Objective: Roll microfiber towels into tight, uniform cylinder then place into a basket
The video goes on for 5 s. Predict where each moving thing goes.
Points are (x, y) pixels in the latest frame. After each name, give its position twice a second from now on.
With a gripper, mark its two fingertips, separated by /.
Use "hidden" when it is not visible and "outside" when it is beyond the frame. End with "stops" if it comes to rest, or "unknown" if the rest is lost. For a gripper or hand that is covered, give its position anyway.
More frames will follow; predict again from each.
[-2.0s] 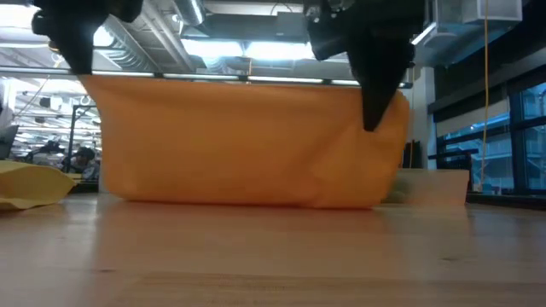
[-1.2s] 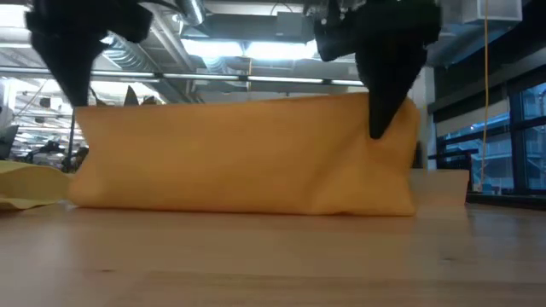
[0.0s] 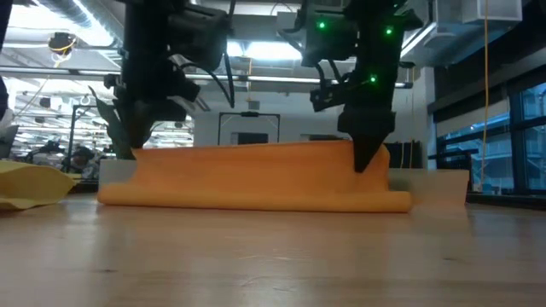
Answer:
orange microfiber towel: (257, 182) (249, 190) (249, 191) (248, 191) (247, 192) (246, 195) (244, 197) (242, 200) (237, 200) (231, 200) (222, 202)
robot's left gripper: (135, 150)/(135, 150) (138, 151)/(138, 151) (137, 153)/(137, 153) (137, 154)/(137, 154) (140, 157)/(141, 157) (143, 155)/(145, 158) (147, 144)/(150, 145) (155, 176)/(159, 178) (129, 195)/(132, 197) (117, 206)/(121, 206) (131, 200)/(136, 196)
robot's right gripper: (361, 171)/(361, 171) (359, 174)/(361, 169) (359, 174)/(361, 169) (359, 174)/(361, 169) (359, 175)/(361, 170) (359, 175)/(361, 170) (352, 175)/(356, 176) (356, 197)/(362, 197) (358, 209)/(365, 208) (345, 206)/(352, 205) (326, 199)/(332, 198)

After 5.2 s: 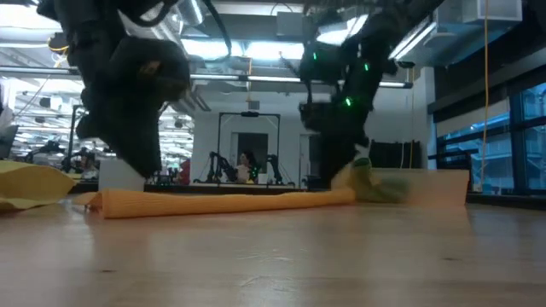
robot's left gripper: (150, 176)/(156, 172) (103, 194)/(106, 195) (105, 207)/(108, 207) (102, 210)/(106, 207) (101, 220)/(106, 216) (100, 195)/(100, 192) (107, 167)/(100, 165) (107, 166)/(99, 164) (102, 165)/(93, 163) (103, 165)/(94, 163) (121, 157)/(115, 155)
robot's right gripper: (322, 181)/(327, 181) (290, 148)/(295, 152) (293, 191)/(299, 191) (298, 201)/(304, 200) (277, 190)/(283, 189) (266, 129)/(270, 131) (287, 90)/(278, 96) (285, 118)/(272, 120) (257, 197)/(240, 186) (248, 238)/(236, 224) (243, 235)/(242, 235)

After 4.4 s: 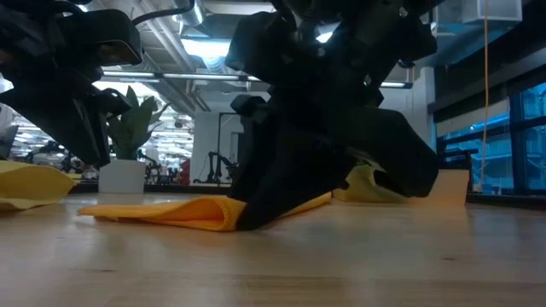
orange microfiber towel: (212, 209) (211, 209) (210, 209) (209, 209) (209, 209) (210, 209) (210, 209) (216, 205) (224, 199) (231, 194) (237, 190)
robot's left gripper: (102, 165)/(94, 163) (118, 159)/(111, 157) (123, 160)/(116, 156) (100, 156)/(75, 154) (105, 172)/(80, 174) (110, 213)/(86, 218) (101, 223)/(88, 224) (101, 210)/(101, 210) (144, 165)/(144, 165) (147, 159)/(147, 159) (171, 163)/(171, 163)
robot's right gripper: (248, 238)/(234, 222) (243, 235)/(242, 235) (243, 236)/(243, 235) (242, 235)/(242, 235) (239, 234)/(239, 233) (238, 232)/(237, 232) (235, 230)/(235, 230) (239, 220)/(239, 220) (253, 211)/(253, 211) (255, 176)/(255, 176) (282, 174)/(283, 174)

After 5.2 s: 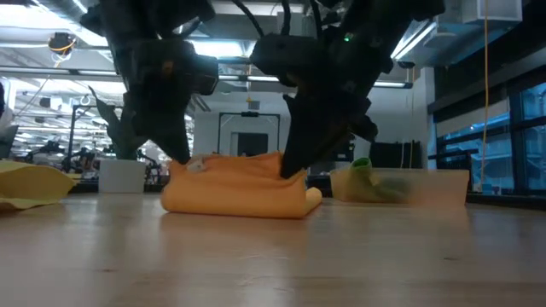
orange microfiber towel: (240, 188) (246, 193) (253, 197) (257, 200) (257, 200) (257, 200) (257, 200) (256, 200) (254, 200) (251, 200) (263, 189)
robot's left gripper: (185, 166)/(185, 166) (193, 191)/(193, 191) (209, 185)/(210, 185) (213, 181)/(217, 180) (191, 171)/(182, 171) (211, 174)/(205, 176) (202, 211)/(195, 216) (203, 211)/(196, 216) (201, 213)/(198, 215) (185, 209)/(185, 209) (210, 163)/(210, 163)
robot's right gripper: (287, 175)/(288, 175) (305, 181)/(305, 181) (312, 184)/(313, 184) (316, 186)/(325, 183) (314, 169)/(307, 166) (307, 202)/(301, 195) (305, 213)/(301, 204) (302, 222)/(299, 213) (303, 221)/(302, 219) (302, 212)/(302, 212) (315, 198)/(315, 198)

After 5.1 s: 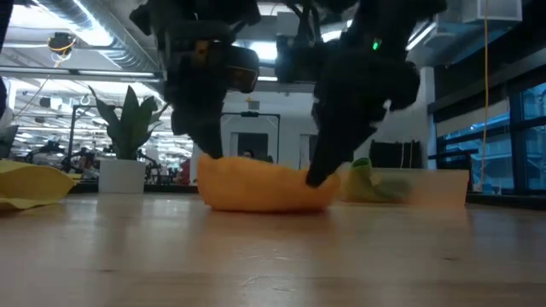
orange microfiber towel: (266, 186) (268, 184) (271, 186) (272, 189) (274, 190) stops
robot's left gripper: (217, 158)/(217, 158) (215, 162)/(215, 162) (220, 166)/(220, 166) (223, 173)/(223, 173) (229, 173)/(232, 171) (228, 174)/(233, 172) (210, 161)/(209, 159) (215, 166)/(210, 168) (193, 162)/(189, 163) (187, 115)/(185, 114) (202, 127)/(200, 127)
robot's right gripper: (313, 184)/(313, 184) (316, 171)/(316, 171) (312, 176)/(312, 176) (308, 177)/(308, 178) (308, 178)/(309, 178) (309, 174)/(312, 173) (330, 167)/(328, 165) (319, 161)/(313, 158) (337, 143)/(331, 142) (376, 132)/(369, 133) (384, 148)/(377, 150)

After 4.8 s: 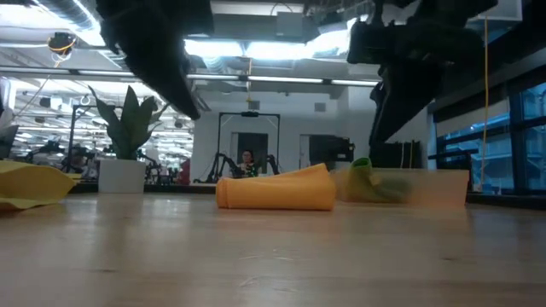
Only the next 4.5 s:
robot's left gripper: (197, 119)/(196, 118) (203, 127)/(201, 127) (209, 124)/(209, 123) (217, 130)/(217, 130) (216, 145)/(214, 146) (230, 172)/(229, 174) (228, 180)/(227, 182) (222, 199)/(219, 205) (218, 211)/(216, 215) (207, 199)/(207, 199)
robot's right gripper: (378, 141)/(373, 145) (379, 147)/(371, 149) (351, 141)/(342, 141) (323, 205)/(316, 197) (321, 216)/(315, 207) (315, 212)/(309, 203) (314, 211)/(309, 203) (314, 211)/(309, 204) (314, 210)/(310, 205) (317, 202)/(317, 202)

